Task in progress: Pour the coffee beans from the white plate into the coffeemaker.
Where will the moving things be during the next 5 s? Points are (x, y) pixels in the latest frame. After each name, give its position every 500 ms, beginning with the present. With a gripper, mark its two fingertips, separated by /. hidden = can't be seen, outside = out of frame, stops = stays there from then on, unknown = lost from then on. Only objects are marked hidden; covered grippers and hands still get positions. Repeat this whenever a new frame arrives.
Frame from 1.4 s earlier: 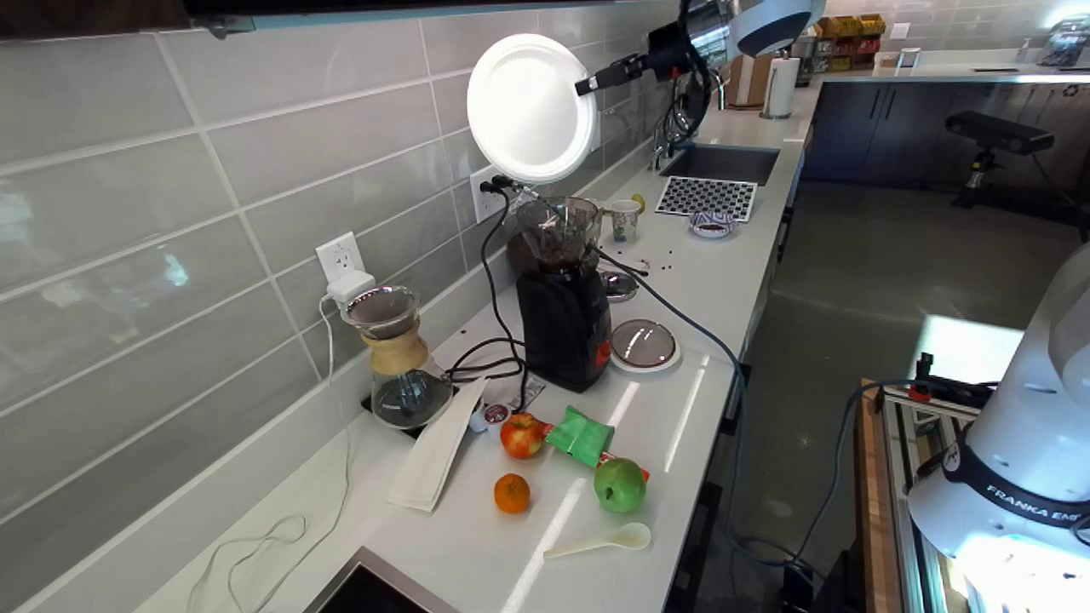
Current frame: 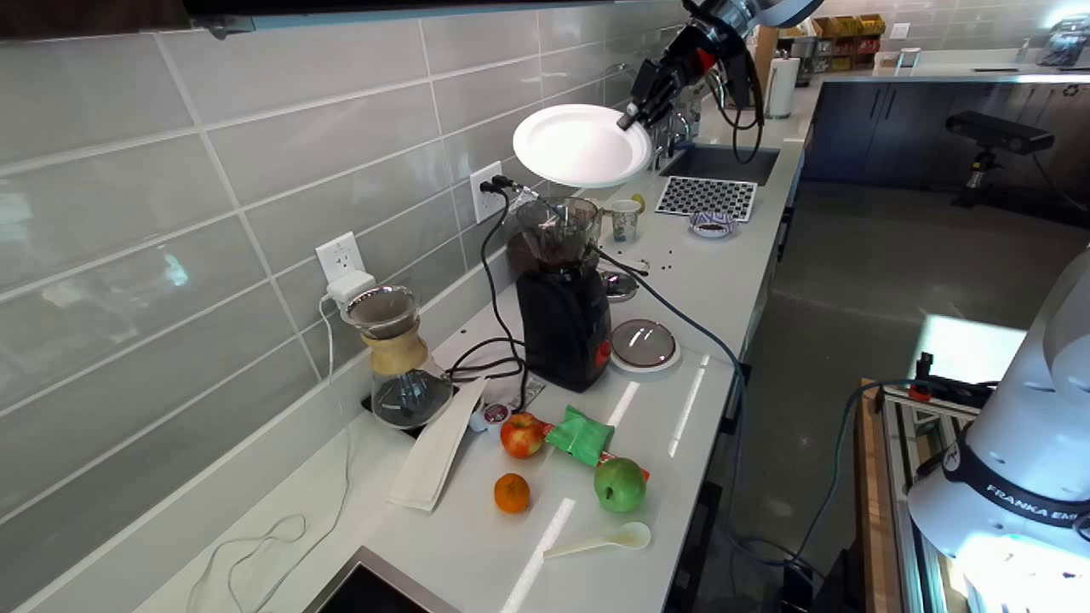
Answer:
white plate: (582, 146) (633, 169) (683, 191) (719, 211) (718, 229) (717, 247) (704, 258) (695, 274) (688, 292) stops
gripper: (622, 130)/(621, 128) (673, 145)/(672, 144) (712, 162)/(712, 161) (732, 180)/(733, 180) (736, 203)/(736, 203) (728, 219)/(727, 219) (714, 228)/(713, 228) (707, 234)/(706, 234) (709, 225)/(701, 227) (705, 206)/(690, 209) (711, 212)/(687, 217)

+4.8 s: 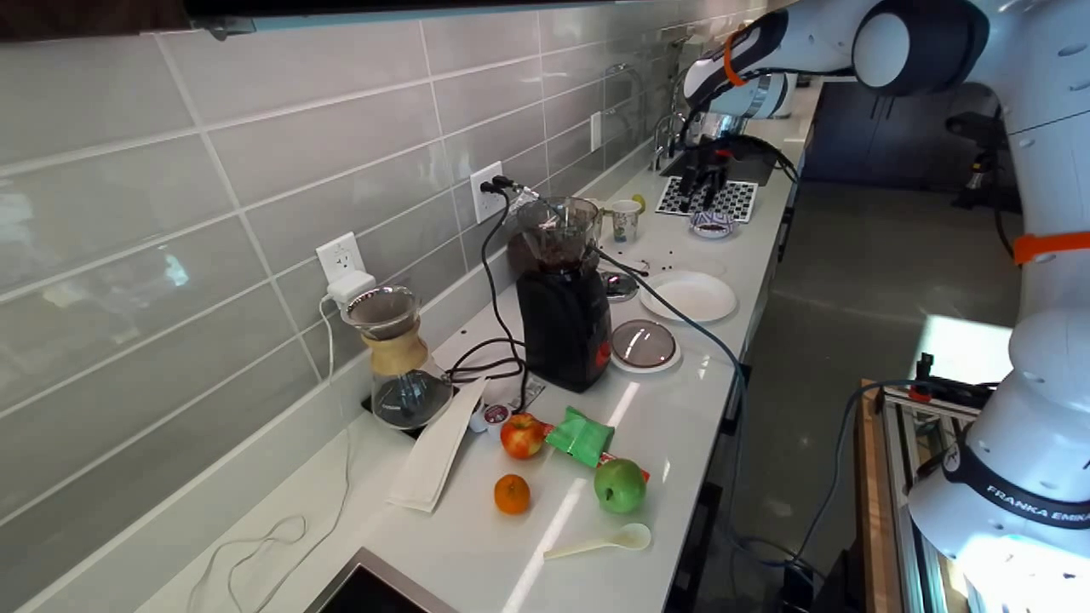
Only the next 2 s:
gripper: (705, 207)/(684, 211) (719, 218)/(693, 224) (720, 216)/(694, 222) (737, 220)/(713, 230) (769, 208)/(749, 224)

